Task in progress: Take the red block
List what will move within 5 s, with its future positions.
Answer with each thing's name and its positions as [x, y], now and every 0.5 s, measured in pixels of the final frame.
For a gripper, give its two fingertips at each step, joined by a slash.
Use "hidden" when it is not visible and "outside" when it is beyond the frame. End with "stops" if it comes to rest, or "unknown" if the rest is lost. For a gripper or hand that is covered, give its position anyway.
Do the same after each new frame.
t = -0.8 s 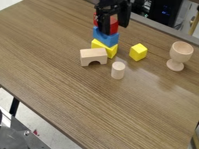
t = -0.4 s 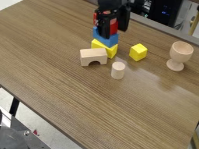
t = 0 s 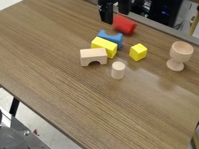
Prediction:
black gripper: [108, 22]/[124, 13] [105, 18]/[120, 8] [104, 16]/[118, 5] stops

